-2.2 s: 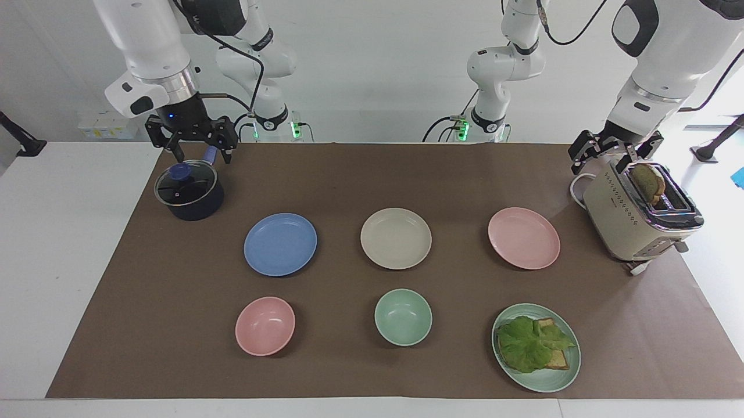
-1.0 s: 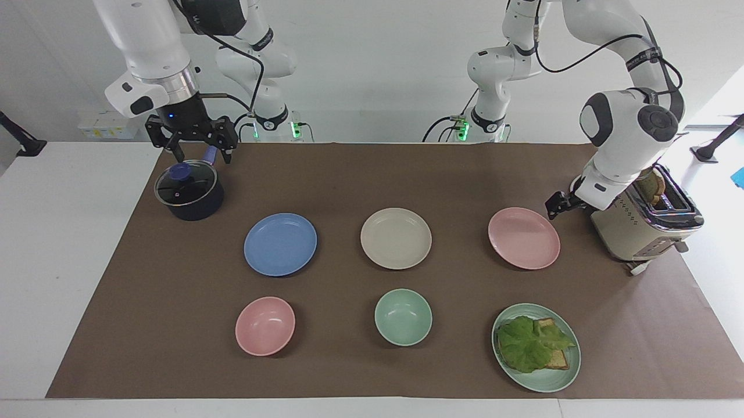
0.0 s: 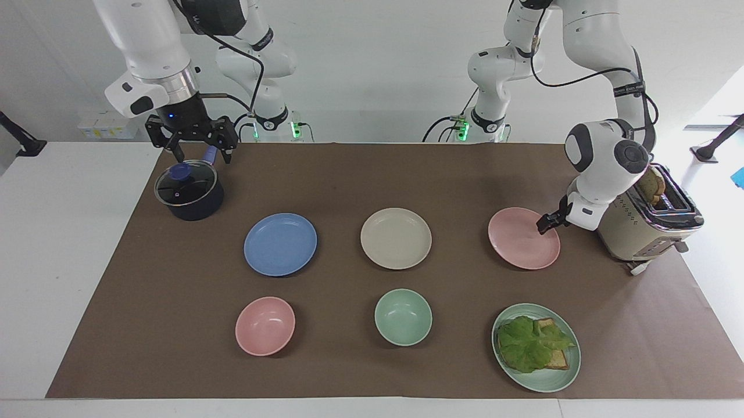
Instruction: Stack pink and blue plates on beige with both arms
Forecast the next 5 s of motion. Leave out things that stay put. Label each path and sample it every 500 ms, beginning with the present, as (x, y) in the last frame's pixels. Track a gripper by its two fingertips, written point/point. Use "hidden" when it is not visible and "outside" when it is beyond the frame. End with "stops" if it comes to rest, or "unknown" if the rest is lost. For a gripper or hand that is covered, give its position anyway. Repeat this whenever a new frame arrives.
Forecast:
pink plate: (523, 238) (523, 238) (523, 238) (521, 239) (495, 227) (447, 220) (409, 225) (397, 234) stops
robot's left gripper: (542, 231)/(566, 223) (545, 230)/(555, 226) (546, 229)/(554, 226) (549, 227)/(550, 227) (529, 214)/(530, 214) (479, 209)/(480, 209) (438, 218)/(439, 218) (428, 224)/(438, 222) (466, 235)/(496, 231) (538, 222)/(573, 220) (549, 190)/(587, 189)

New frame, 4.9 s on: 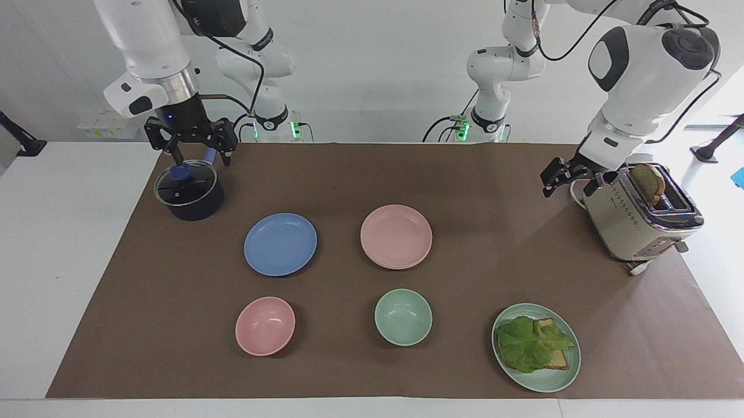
blue plate: (280, 244) (280, 244) (280, 244) (280, 244) (280, 244) (284, 245) (293, 248) (304, 242) (325, 228) (363, 217) (390, 214)
robot's left gripper: (548, 193)/(586, 192) (554, 184)/(593, 183) (565, 185)/(603, 182) stops
robot's right gripper: (182, 162)/(226, 163) (187, 183)/(230, 183) (210, 229)/(248, 229) (227, 252)/(261, 251) (236, 253)/(262, 250) (248, 251)/(252, 251) (256, 251)/(258, 251) (267, 243)/(269, 243) (287, 230)/(288, 230) (328, 218)/(330, 217) (353, 214)/(355, 214)

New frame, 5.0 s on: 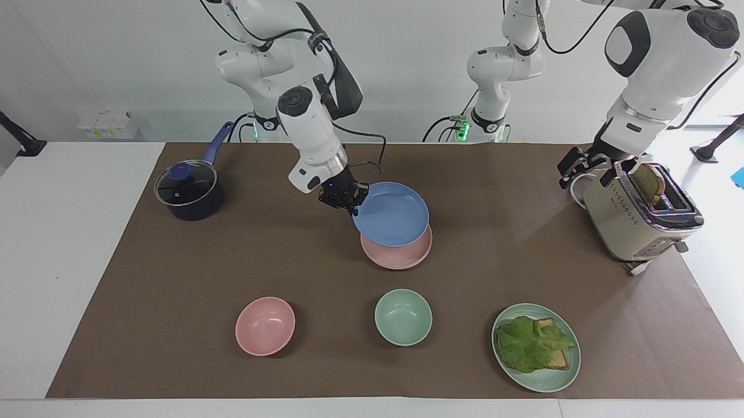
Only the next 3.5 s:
blue plate: (391, 214) (397, 222) (397, 231) stops
robot's right gripper: (354, 214)/(355, 214) (362, 224)/(363, 224) (363, 229)/(367, 228) (353, 229)/(381, 225) (302, 224)/(337, 222) (238, 203)/(277, 203) (202, 182)/(244, 184) (190, 162)/(233, 165)

